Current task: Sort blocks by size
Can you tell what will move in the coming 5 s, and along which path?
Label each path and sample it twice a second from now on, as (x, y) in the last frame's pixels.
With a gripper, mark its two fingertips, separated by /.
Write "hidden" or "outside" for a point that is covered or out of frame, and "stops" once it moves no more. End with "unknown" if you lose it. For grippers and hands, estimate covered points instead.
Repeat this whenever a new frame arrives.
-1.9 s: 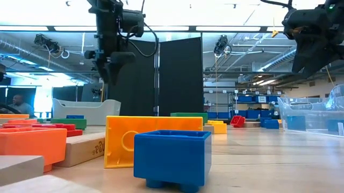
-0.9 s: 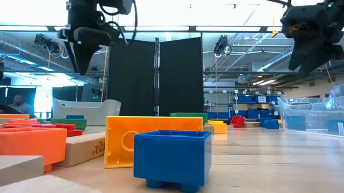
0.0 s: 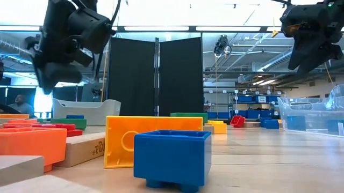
red toy brick: (238, 121) (238, 121) (238, 121) (238, 121) (238, 121) (238, 121) (238, 121) (238, 121) (238, 121) (238, 119) (249, 95)
robot's left gripper: (42, 87)/(47, 93) (68, 78)/(72, 84) (108, 56)/(113, 55) (126, 50)/(132, 48) (133, 50)/(136, 44) (109, 61)/(112, 55) (73, 62)/(78, 59) (72, 62)/(78, 59) (72, 62)/(78, 59) (79, 59)/(84, 56) (79, 59)/(85, 56)
robot's right gripper: (290, 70)/(298, 77) (288, 70)/(296, 77) (281, 70)/(290, 77) (281, 69)/(290, 77) (250, 54)/(257, 64) (227, 63)/(235, 69) (210, 79)/(220, 83) (219, 103)/(230, 104) (229, 126)/(243, 123) (232, 128)/(239, 127) (240, 96)/(246, 96)

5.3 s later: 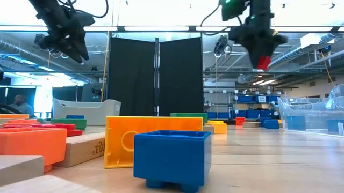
red toy brick: (263, 62) (300, 85) (314, 106) (316, 124) stops
robot's left gripper: (82, 63)/(88, 60) (84, 68)/(90, 66) (83, 69)/(89, 67) (82, 70)/(90, 66) (81, 70)/(90, 66) (81, 70)/(89, 67) (79, 71)/(86, 68) (68, 74)/(78, 71) (43, 96)/(52, 97) (46, 115)/(52, 117) (41, 123)/(46, 127)
robot's right gripper: (258, 68)/(265, 69) (291, 93)/(302, 94) (302, 114)/(317, 114) (291, 108)/(312, 108) (280, 73)/(297, 75) (223, 36)/(230, 44) (211, 26)/(212, 33) (215, 54)/(216, 61) (217, 55)/(217, 63) (216, 53)/(215, 61) (215, 52)/(215, 60)

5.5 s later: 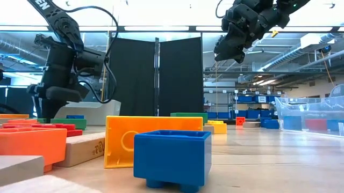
wooden block: hidden (58, 103) (53, 64) (9, 44) hidden hidden hidden hidden hidden hidden hidden
robot's left gripper: (41, 125)/(44, 127) (54, 104)/(58, 105) (50, 67)/(56, 65) outside outside outside outside outside outside outside outside
robot's right gripper: (215, 52)/(214, 59) (215, 52)/(214, 60) (213, 50)/(213, 58) (211, 47)/(213, 57) (210, 42)/(212, 54) stops

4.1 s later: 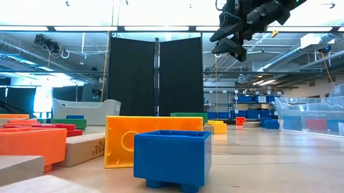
robot's left gripper: outside outside outside (76, 11)/(79, 6) (120, 8)/(123, 5) (138, 37)/(140, 35) (109, 37)/(110, 34) (105, 37)/(106, 33) stops
robot's right gripper: (210, 41)/(212, 52) (210, 41)/(211, 52) (210, 41)/(211, 52) (211, 41)/(211, 52) (200, 36)/(201, 43) (200, 33)/(202, 41) (188, 29)/(193, 36) (164, 61)/(177, 67) (181, 108)/(197, 108) (178, 122)/(194, 122) (187, 122)/(202, 121)

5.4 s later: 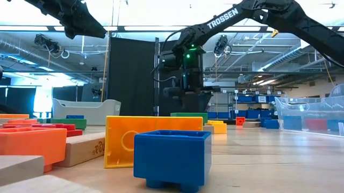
wooden block: hidden hidden hidden hidden (192, 81) (198, 61) (189, 42) (181, 24) (181, 26) (181, 29) (181, 32)
robot's left gripper: (105, 37)/(107, 33) (105, 37)/(107, 33) (105, 37)/(107, 33) (106, 36)/(107, 32) (109, 29)/(111, 25) (120, 31)/(123, 25) (152, 20)/(154, 11) (168, 20)/(173, 12) (179, 26)/(185, 19) (182, 27)/(185, 24) (180, 30)/(183, 27)
robot's right gripper: (186, 118)/(201, 116) (180, 122)/(195, 122) (182, 129)/(191, 128) (185, 124)/(192, 123) (194, 84)/(200, 82) (196, 62)/(200, 65) (177, 27)/(180, 32) (179, 28)/(183, 31) (181, 31)/(185, 32) (182, 33)/(185, 34) (187, 37)/(193, 37)

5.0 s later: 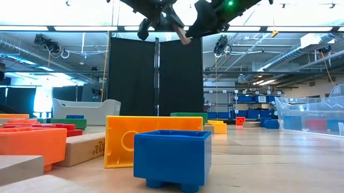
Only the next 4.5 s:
wooden block: (181, 32) (145, 30) (88, 24) (29, 1) hidden hidden hidden hidden hidden hidden
robot's left gripper: (180, 30)/(183, 27) (148, 26)/(150, 24) (96, 29)/(99, 26) outside outside outside outside outside outside outside
robot's right gripper: (187, 37)/(193, 37) (209, 52)/(215, 53) (206, 57)/(211, 58) (205, 58)/(210, 60) stops

